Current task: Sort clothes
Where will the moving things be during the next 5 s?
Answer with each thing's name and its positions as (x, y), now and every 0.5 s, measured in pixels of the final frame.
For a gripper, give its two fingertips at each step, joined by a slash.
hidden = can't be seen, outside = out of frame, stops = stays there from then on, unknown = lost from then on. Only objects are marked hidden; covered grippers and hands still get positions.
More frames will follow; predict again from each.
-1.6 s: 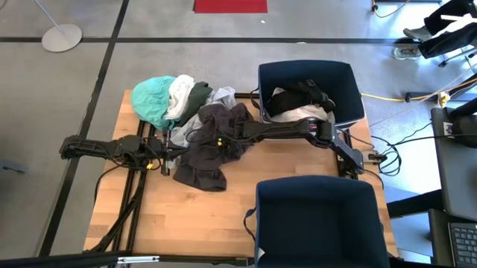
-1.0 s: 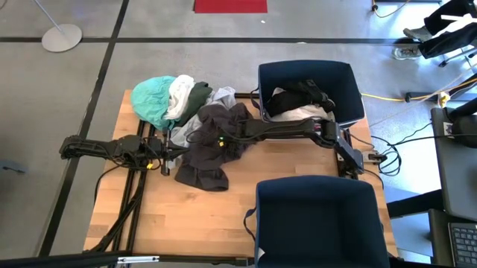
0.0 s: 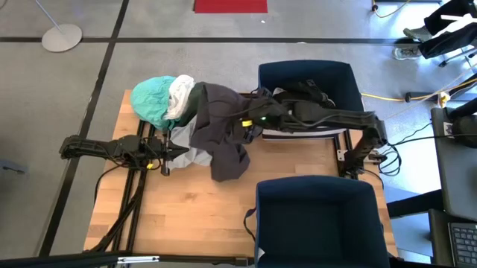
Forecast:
dark gray garment: (223, 131) (237, 128) (252, 125) (272, 136) (291, 153) (313, 216) (300, 219) (297, 221) (296, 217) (298, 212) (300, 210)
navy fabric bin: (320, 226) (320, 226) (320, 226) (320, 226) (320, 226) (320, 226) (320, 226) (321, 225) (321, 221) (321, 213) (322, 212)
robot's right gripper: (238, 111)/(238, 110) (250, 98)/(251, 97) (269, 91)/(270, 89) (291, 112)/(292, 110) (321, 132)/(321, 130) (337, 189)/(336, 186) (318, 196)/(318, 194) (308, 202)/(308, 200) (302, 195)/(303, 194) (303, 189)/(304, 188) (308, 193)/(315, 185)

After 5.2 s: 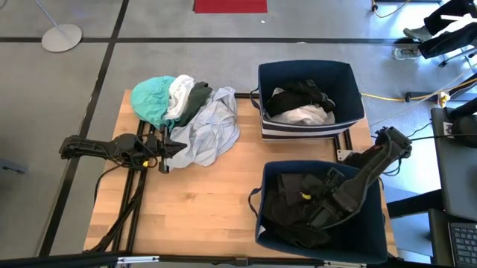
pale blue patterned shirt: (206, 129) (206, 129) (206, 129) (206, 129) (206, 129) (206, 131) (209, 145) (207, 163) stops
dark green garment: (194, 105) (194, 105) (194, 105) (194, 105) (194, 105) (194, 106) (193, 115) stops
robot's left gripper: (187, 145)/(187, 145) (186, 143)/(186, 143) (187, 138)/(188, 147) (195, 130)/(199, 139) (199, 128)/(203, 135) (199, 133)/(204, 140) (202, 165)/(204, 172) (199, 165)/(200, 174) (188, 151)/(190, 159) (189, 154)/(192, 161) (193, 156)/(196, 163)
robot's right gripper: (310, 195)/(317, 186) (288, 192)/(294, 182) (275, 161)/(283, 151) (281, 125)/(288, 115) (276, 116)/(282, 105) (264, 127)/(268, 115) (248, 140)/(250, 128) (224, 147)/(225, 135) (210, 143)/(212, 132) (214, 163)/(215, 147) (218, 169)/(218, 155)

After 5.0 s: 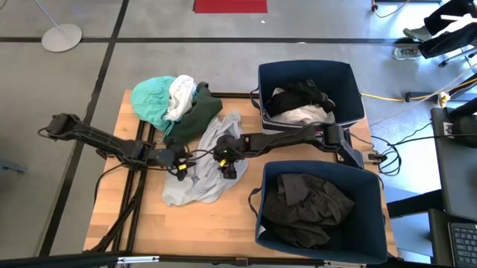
pale blue patterned shirt: (206, 164) (207, 162) (207, 159) (209, 155) (213, 148) (220, 133) (233, 120) (248, 112) (270, 123) (290, 137) (307, 148)
robot's left gripper: (193, 156)/(196, 163) (194, 157)/(197, 163) (192, 147)/(196, 154) (185, 133)/(191, 139) (188, 138)/(193, 144) stops
robot's right gripper: (218, 169)/(218, 155) (218, 169)/(219, 155) (221, 163)/(222, 159) (225, 155)/(225, 154) (222, 138)/(222, 137) (230, 115)/(231, 114) (246, 98)/(246, 97) (269, 94)/(270, 93) (295, 106)/(296, 105) (318, 121)/(319, 120) (340, 131)/(341, 129)

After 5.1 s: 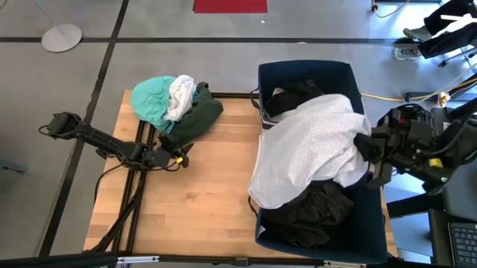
pale blue patterned shirt: (310, 150) (325, 123) (306, 161) (301, 176) (293, 196) (292, 194) (293, 186) (293, 190) (291, 196) (280, 192) (284, 194)
robot's right gripper: (343, 128)/(344, 127) (361, 105)/(361, 104) (343, 140)/(343, 139) (323, 168)/(323, 167) (320, 192)/(321, 190) (318, 189)/(318, 187) (321, 169)/(322, 168) (328, 181)/(328, 180) (320, 192)/(320, 191) (289, 182)/(289, 181) (309, 189)/(310, 189)

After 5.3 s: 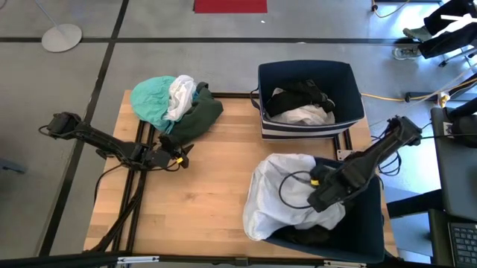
pale blue patterned shirt: (288, 197) (289, 198) (294, 199) (297, 199) (297, 199) (297, 201) (297, 204) (298, 209) (300, 209) (306, 208) (307, 208)
robot's right gripper: (326, 195)/(326, 194) (325, 204)/(331, 200) (328, 209)/(334, 205) (297, 165)/(302, 159) (279, 164)/(283, 157) (277, 164)/(279, 159) (280, 167)/(281, 166) (292, 183)/(292, 183) (318, 208)/(318, 208) (325, 194)/(326, 194) (332, 211)/(339, 203)

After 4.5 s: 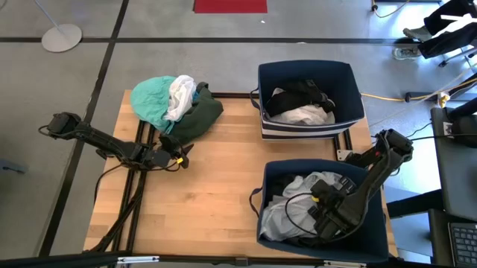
robot's left gripper: (189, 139)/(194, 145) (189, 139)/(194, 144) (188, 139)/(194, 145) (189, 137)/(195, 143) (189, 143)/(194, 150) (187, 155)/(191, 161) stops
robot's right gripper: (325, 194)/(326, 194) (332, 211)/(339, 203) (297, 180)/(303, 170) (260, 141)/(265, 129) (220, 123)/(224, 112) (200, 108)/(205, 99) (198, 107)/(203, 99) (195, 110)/(200, 101) (186, 126)/(190, 116) (195, 118)/(200, 110) (197, 121)/(202, 114)

